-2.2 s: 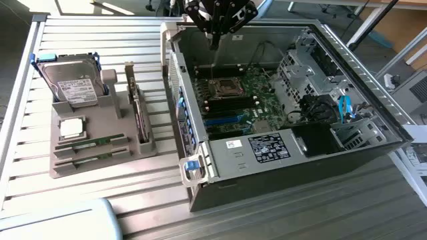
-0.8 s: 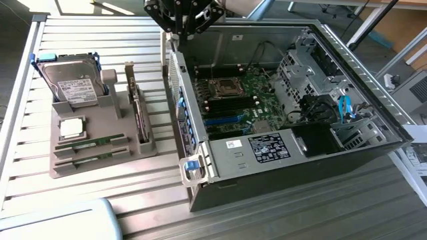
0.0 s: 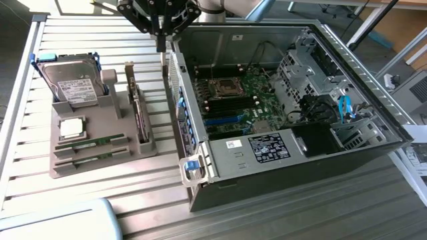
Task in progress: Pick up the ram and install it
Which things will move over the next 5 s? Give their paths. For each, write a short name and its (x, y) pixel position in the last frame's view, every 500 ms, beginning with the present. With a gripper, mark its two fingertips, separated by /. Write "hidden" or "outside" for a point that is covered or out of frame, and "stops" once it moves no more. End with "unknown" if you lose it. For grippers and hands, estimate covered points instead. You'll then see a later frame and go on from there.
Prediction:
black robot gripper: (159, 52)/(163, 52) (144, 53)/(148, 53) (131, 53)/(135, 53) (118, 54)/(123, 54) (103, 55)/(107, 55) (92, 56)/(97, 55) (86, 56)/(91, 56) (85, 57)/(91, 56) (85, 60)/(91, 59) (85, 63)/(90, 63) (85, 68)/(90, 67)

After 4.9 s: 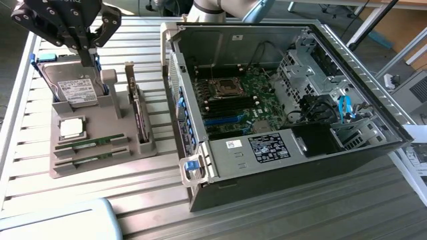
black robot gripper: (85, 67)/(90, 66) (84, 71)/(90, 71) (84, 77)/(89, 76) (84, 83)/(89, 82) (84, 90)/(90, 90) (83, 95)/(89, 94) stops

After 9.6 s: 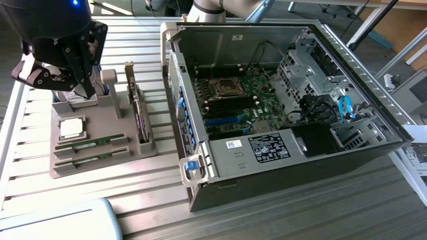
black robot gripper: (86, 98)/(90, 94) (85, 98)/(89, 94) (85, 99)/(88, 95) (84, 99)/(87, 95) (84, 100)/(86, 95) (84, 100)/(85, 95) (84, 100)/(84, 96) (84, 102)/(84, 97) (83, 104)/(83, 99) (83, 106)/(83, 101) (82, 108)/(82, 104)

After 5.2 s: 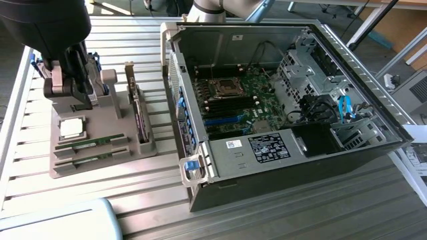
black robot gripper: (82, 109)/(82, 105) (81, 113)/(81, 108) (81, 116)/(81, 111) (80, 119)/(80, 115) (82, 123)/(82, 118) (84, 126)/(84, 121) (86, 129)/(85, 124) (88, 131)/(87, 127) (89, 134)/(88, 130) (91, 138)/(90, 133) (92, 142)/(91, 137)

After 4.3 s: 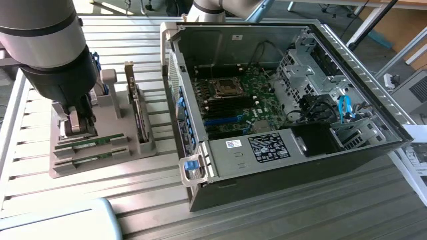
black robot gripper: (90, 136)/(89, 131) (91, 140)/(90, 135) (93, 145)/(91, 140) (94, 149)/(93, 144) (95, 152)/(93, 147) (96, 155)/(94, 150) (97, 159)/(96, 153) stops

